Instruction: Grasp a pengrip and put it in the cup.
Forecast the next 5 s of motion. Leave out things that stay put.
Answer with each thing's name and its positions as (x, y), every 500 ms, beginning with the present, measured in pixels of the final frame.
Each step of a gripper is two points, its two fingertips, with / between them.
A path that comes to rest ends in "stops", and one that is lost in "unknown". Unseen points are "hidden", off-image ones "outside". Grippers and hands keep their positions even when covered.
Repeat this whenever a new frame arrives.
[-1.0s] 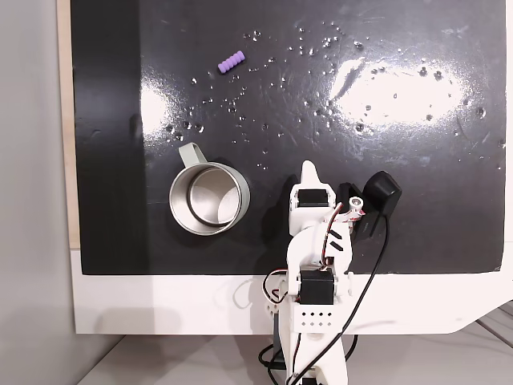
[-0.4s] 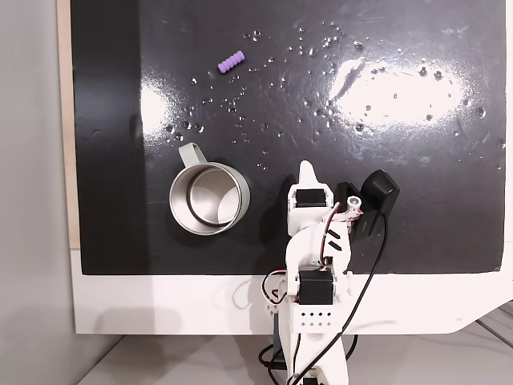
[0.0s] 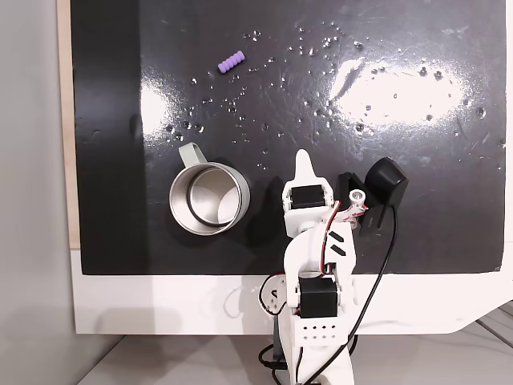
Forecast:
gripper: (303, 156)/(303, 156) (291, 110)/(291, 110) (275, 77)/(275, 77) (247, 73)/(247, 73) (242, 71)/(235, 49) (234, 74)/(224, 46) (244, 78)/(236, 53) (244, 77)/(237, 58) (237, 76)/(236, 74) (235, 70)/(235, 69) (220, 41)/(220, 40)

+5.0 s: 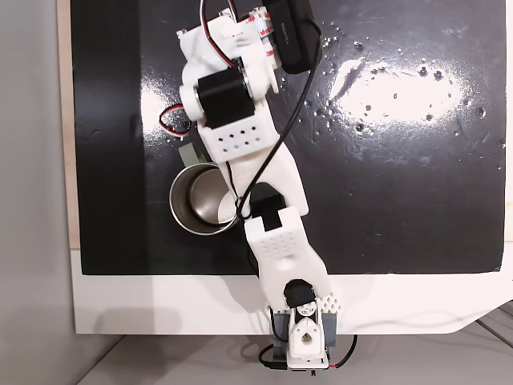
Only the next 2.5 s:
gripper: (220, 41)/(220, 40) (214, 81)/(213, 80) (195, 164)/(194, 164) (210, 203)/(209, 203) (219, 203)/(219, 203) (223, 202)/(195, 179)

